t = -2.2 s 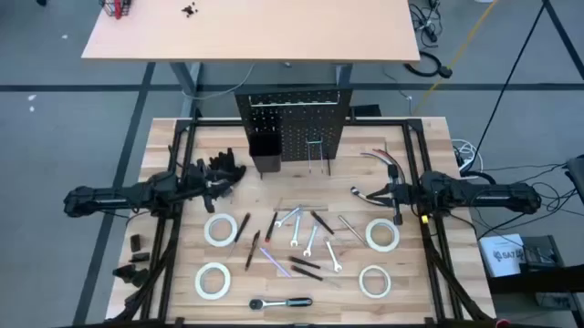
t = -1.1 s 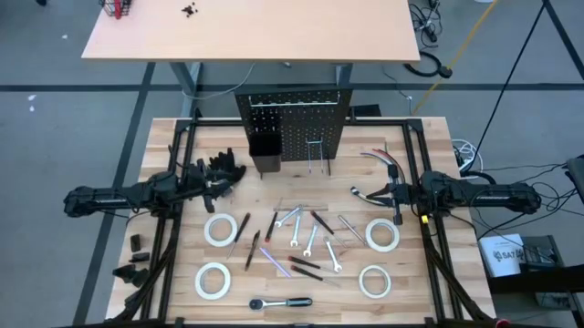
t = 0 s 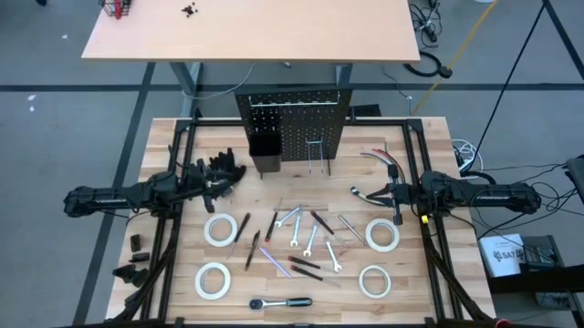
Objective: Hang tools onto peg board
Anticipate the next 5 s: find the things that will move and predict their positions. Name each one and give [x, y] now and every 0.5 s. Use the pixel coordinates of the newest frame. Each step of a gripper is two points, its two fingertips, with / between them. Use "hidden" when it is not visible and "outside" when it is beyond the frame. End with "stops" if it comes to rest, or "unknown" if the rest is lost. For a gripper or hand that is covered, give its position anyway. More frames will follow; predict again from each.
robot's left gripper: [233, 176]/[235, 183] [233, 176]/[235, 183] [232, 172]/[234, 179] [228, 165]/[230, 170] [223, 157]/[224, 164] [232, 160]/[234, 170] [233, 170]/[233, 178] [235, 179]/[236, 179] [249, 197]/[249, 197] [258, 214]/[258, 214] [259, 220]/[259, 220]
robot's right gripper: [365, 198]/[365, 198] [365, 198]/[365, 198] [365, 195]/[365, 194] [370, 172]/[370, 172] [370, 172]/[370, 171] [359, 162]/[359, 161] [337, 182]/[338, 177] [335, 222]/[337, 216] [349, 241]/[351, 235] [347, 246]/[348, 239] [355, 237]/[359, 232]

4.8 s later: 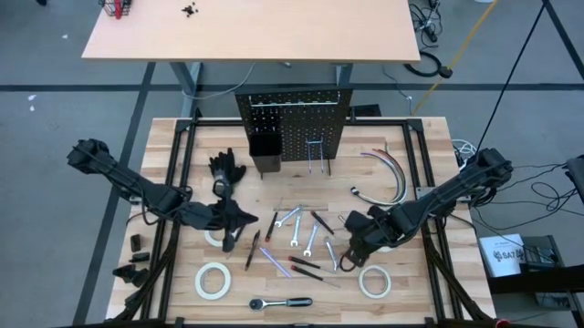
robot's left gripper: [258, 220]/[258, 220] [260, 221]/[260, 221] [257, 210]/[257, 210] [255, 192]/[255, 192] [256, 190]/[256, 190] [246, 200]/[246, 200] [248, 199]/[248, 199] [248, 196]/[248, 196] stops
robot's right gripper: [352, 242]/[355, 236] [353, 233]/[357, 228] [349, 232]/[353, 227] [349, 233]/[353, 228] [346, 236]/[349, 231] [345, 237]/[348, 231] [343, 231]/[347, 226] [347, 229]/[351, 224] [346, 229]/[351, 225] [347, 230]/[351, 226] [350, 233]/[352, 231]

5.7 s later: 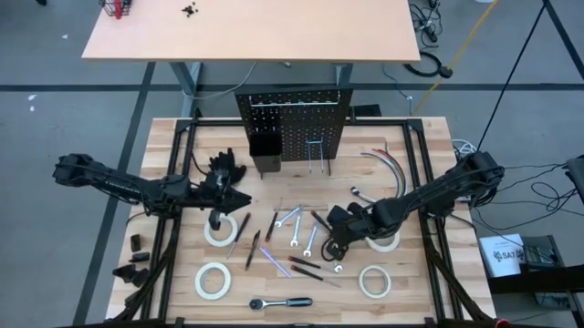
silver pen: hidden hidden hidden [289, 208] [292, 189] [291, 166] [279, 149] [276, 134] [277, 129] [278, 129] hidden
robot's left gripper: [252, 200]/[251, 203] [261, 206]/[260, 209] [269, 211]/[268, 215] [269, 217]/[269, 217] [268, 204]/[267, 203] [267, 202]/[265, 201] [252, 197]/[249, 197] [257, 207]/[254, 207] [255, 210]/[253, 211] stops
robot's right gripper: [328, 234]/[328, 234] [293, 219]/[294, 219] [285, 216]/[286, 216] [287, 213]/[287, 213] [292, 188]/[292, 188] [289, 166]/[289, 166] [278, 147]/[277, 148] [276, 133]/[276, 133] [278, 129]/[276, 129] [276, 138]/[269, 138] [279, 133]/[272, 130]

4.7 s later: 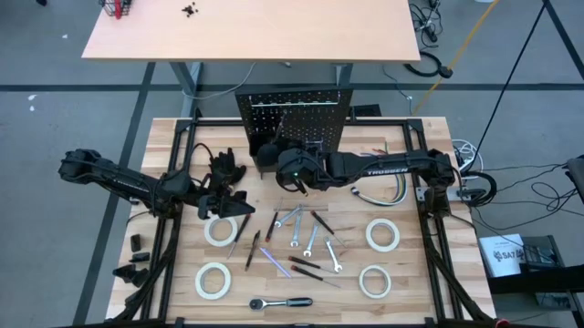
silver pen: [278, 129] hidden hidden hidden hidden [317, 179] [317, 179] [317, 179] [317, 181] [317, 183] [318, 190]
robot's left gripper: [255, 211]/[252, 212] [255, 211]/[252, 212] [255, 211]/[252, 212] [254, 214]/[251, 215] [256, 217]/[253, 219] [263, 211]/[262, 214] [264, 208]/[263, 211] [264, 208]/[263, 211] [264, 210]/[263, 213] [262, 217]/[261, 220] [261, 222]/[260, 225]
robot's right gripper: [277, 137]/[269, 137] [280, 131]/[275, 126] [282, 134]/[279, 128] [290, 139]/[291, 134] [313, 225]/[313, 219] [316, 220]/[316, 214] [313, 197]/[312, 192] [310, 198]/[309, 193] [303, 193]/[302, 187] [308, 204]/[309, 199] [315, 217]/[317, 214]

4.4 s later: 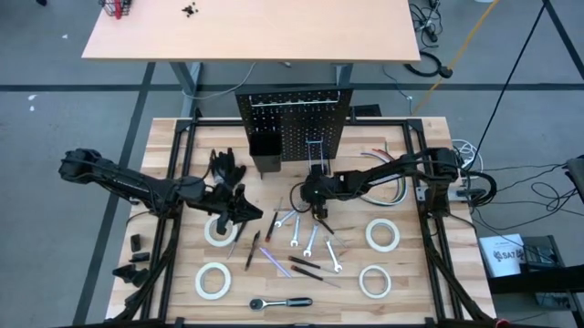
silver pen: [317, 181] [318, 188] [320, 193] [320, 194] [317, 195] hidden hidden [275, 230] [275, 229] [275, 224] [281, 204]
black screwdriver with red cap: [327, 227] [332, 229] [338, 230] [339, 231] [339, 231] hidden hidden hidden hidden hidden [339, 231]
robot's left gripper: [263, 215]/[262, 218] [261, 221]/[260, 224] [260, 224]/[259, 227] [260, 224]/[259, 227] [261, 224]/[259, 226] [261, 224]/[259, 227] [263, 226]/[262, 227] [270, 231]/[270, 231] [282, 236]/[282, 237] [286, 232]/[286, 232] [290, 213]/[290, 213]
robot's right gripper: [307, 199]/[307, 194] [313, 215]/[315, 210] [317, 199]/[320, 195] [322, 201]/[326, 199] [326, 208]/[327, 207] [317, 216]/[318, 216] [301, 229]/[301, 229] [287, 222]/[287, 221] [288, 220]/[287, 219] [291, 225]/[288, 215] [316, 222]/[317, 207]

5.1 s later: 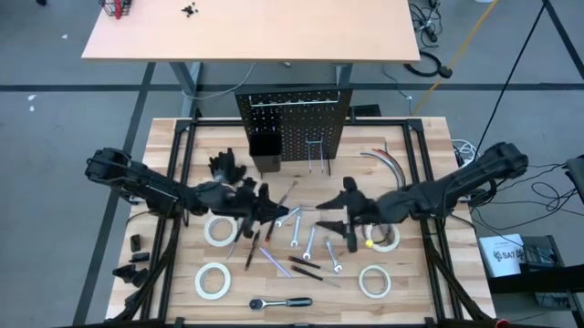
silver pen: [283, 200] [284, 205] [284, 208] [283, 210] [286, 203] [278, 165] [273, 153] [270, 149] hidden hidden hidden
robot's left gripper: [288, 212]/[288, 213] [291, 215]/[291, 216] [290, 220]/[290, 220] [292, 217]/[290, 222] [278, 199]/[277, 209] [250, 186]/[251, 195] [252, 187]/[253, 195] [251, 188]/[252, 197] [251, 191]/[252, 200] [252, 204]/[252, 213] [266, 211]/[267, 220]
robot's right gripper: [316, 222]/[316, 207] [298, 211]/[298, 197] [284, 211]/[285, 197] [284, 206]/[284, 205] [290, 199]/[290, 198] [281, 156]/[281, 155] [270, 139]/[271, 138] [271, 144]/[277, 137] [275, 140]/[287, 125] [300, 217]/[300, 201] [322, 240]/[327, 225]

